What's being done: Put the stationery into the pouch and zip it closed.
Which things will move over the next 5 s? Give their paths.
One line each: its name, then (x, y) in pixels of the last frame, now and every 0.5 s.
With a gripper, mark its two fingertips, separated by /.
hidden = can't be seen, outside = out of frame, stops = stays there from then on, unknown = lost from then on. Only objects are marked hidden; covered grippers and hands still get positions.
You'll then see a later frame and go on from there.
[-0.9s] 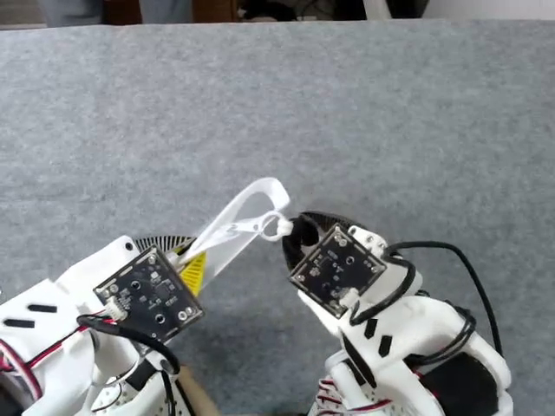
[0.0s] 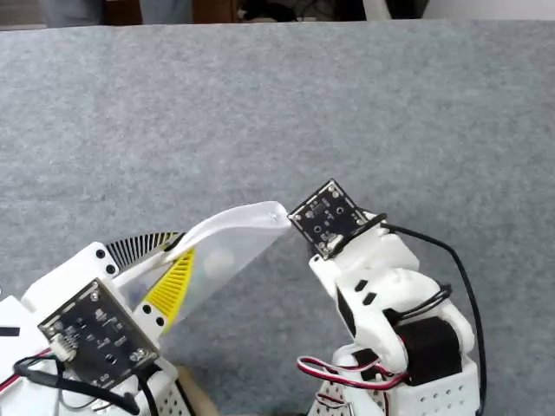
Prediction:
translucent zipper pouch: (198, 272) (206, 236) (253, 238) (280, 263) stops
left gripper: (185, 233)/(194, 247) (196, 193)/(206, 200) (224, 231)/(244, 247) (201, 264)/(218, 279) (162, 281)/(172, 287) (158, 286)/(168, 291) (160, 290)/(170, 295) stops
right gripper: (306, 233)/(316, 224) (300, 211)/(331, 190) (301, 223)/(333, 194) (325, 250)/(343, 237) (366, 271)/(377, 268) (368, 279)/(379, 277) (367, 284)/(377, 282) stops

